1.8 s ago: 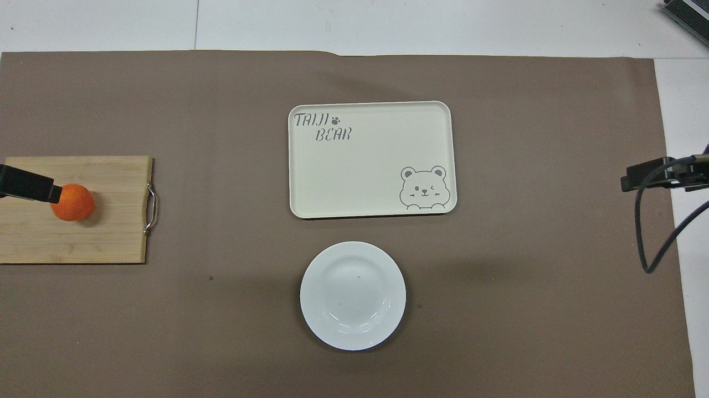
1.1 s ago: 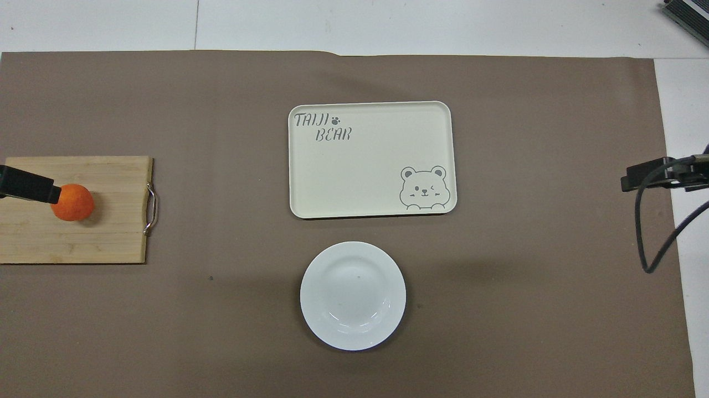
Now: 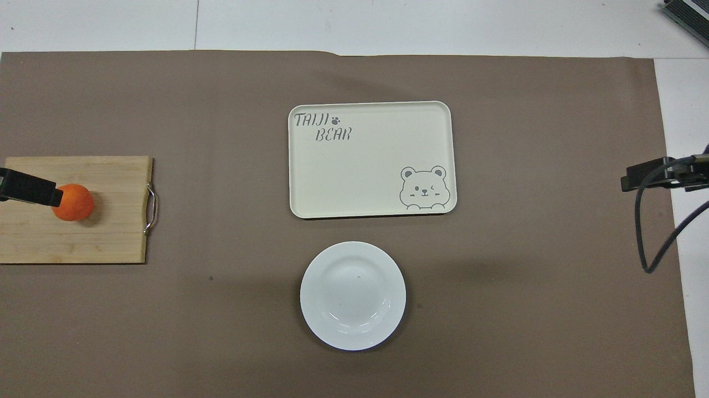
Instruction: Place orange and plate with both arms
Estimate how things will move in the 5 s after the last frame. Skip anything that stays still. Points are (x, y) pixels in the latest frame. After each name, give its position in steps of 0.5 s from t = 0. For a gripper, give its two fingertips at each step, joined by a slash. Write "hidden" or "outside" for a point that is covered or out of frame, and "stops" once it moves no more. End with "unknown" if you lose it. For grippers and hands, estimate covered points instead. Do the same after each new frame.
orange: (72, 202) (72, 202) (72, 202) (72, 202) (72, 202) (71, 202) (69, 202) (69, 201) (68, 197) (76, 191) (103, 185)
robot's left gripper: (48, 198)/outside (48, 193)/outside (23, 187)/outside (39, 186)/outside (54, 181)/(9, 169) (77, 185)/(38, 175) (85, 200)/(47, 193) (82, 200)/(51, 193) (81, 194)/(50, 187) (76, 183)/(44, 175) (142, 189)/(109, 180)

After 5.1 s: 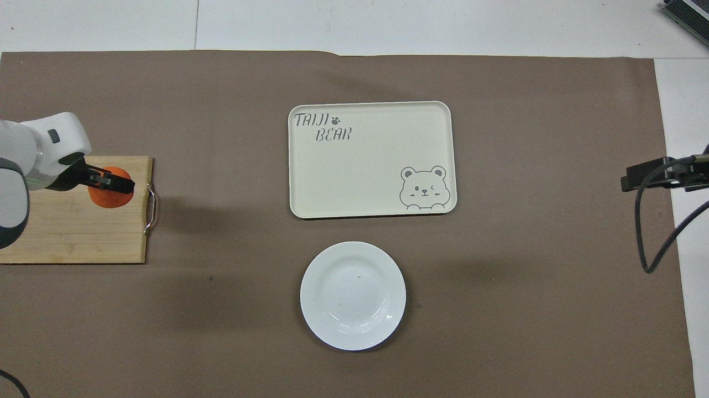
orange: (111, 187) (251, 218) (331, 271) (344, 295) (352, 298) (362, 311) (365, 315) stops
robot's left gripper: (170, 192)/(137, 184) (276, 216)/(240, 210) (350, 265)/(313, 259) (368, 293)/(334, 286) (375, 298)/(342, 292) (378, 297)/(337, 290) (347, 241)/(304, 235) (256, 181)/(206, 173) (141, 166)/(84, 152) (97, 181)/(37, 167) (81, 187)/(19, 173)
robot's right gripper: (685, 184)/(627, 184) (685, 184)/(627, 184) (685, 184)/(627, 184) (685, 184)/(627, 184) (675, 183)/(617, 184) (605, 200)/(555, 204) (523, 232)/(485, 235) (471, 258)/(439, 265) (427, 275)/(402, 282) (409, 283)/(391, 289) (394, 295)/(385, 298)

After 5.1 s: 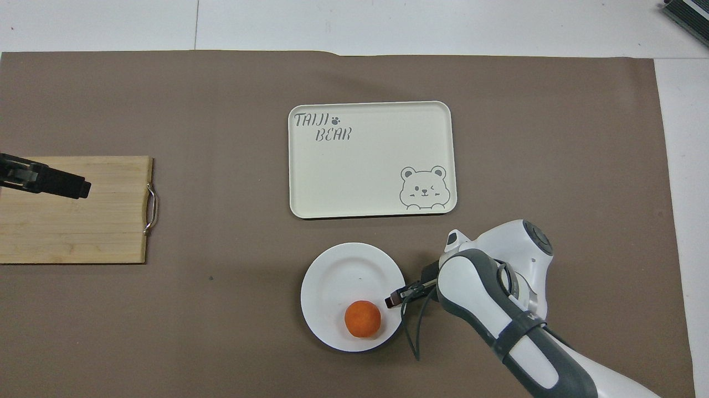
orange: (362, 320) (366, 324) (357, 309) (356, 263) (363, 234) (363, 191) (345, 151) stops
white round plate: (353, 296) (361, 300) (371, 290) (378, 263) (381, 220) (380, 172) (364, 155) stops
robot's right gripper: (394, 300)/(388, 302) (399, 304)/(397, 305) (408, 300)/(405, 300) (416, 272)/(415, 271) (416, 217)/(414, 216) (409, 180)/(407, 179) (395, 174)/(389, 170) (457, 156)/(431, 146) (526, 140)/(487, 142) (597, 145)/(548, 152) (675, 162)/(616, 165)

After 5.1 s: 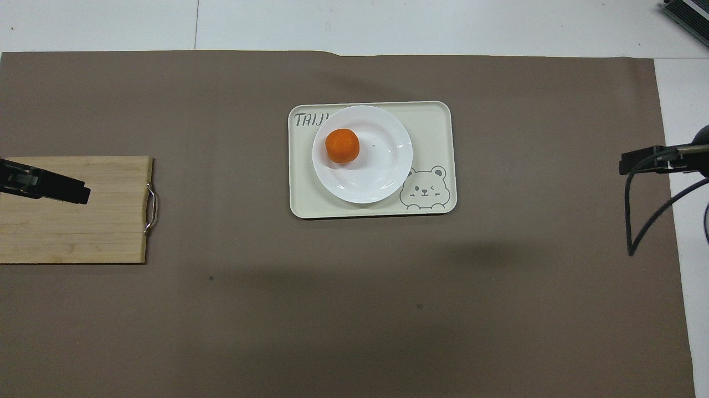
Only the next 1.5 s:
robot's right gripper: (683, 166)/(624, 167) (703, 183)/(641, 183) (708, 186)/(646, 186) (706, 194)/(643, 194)

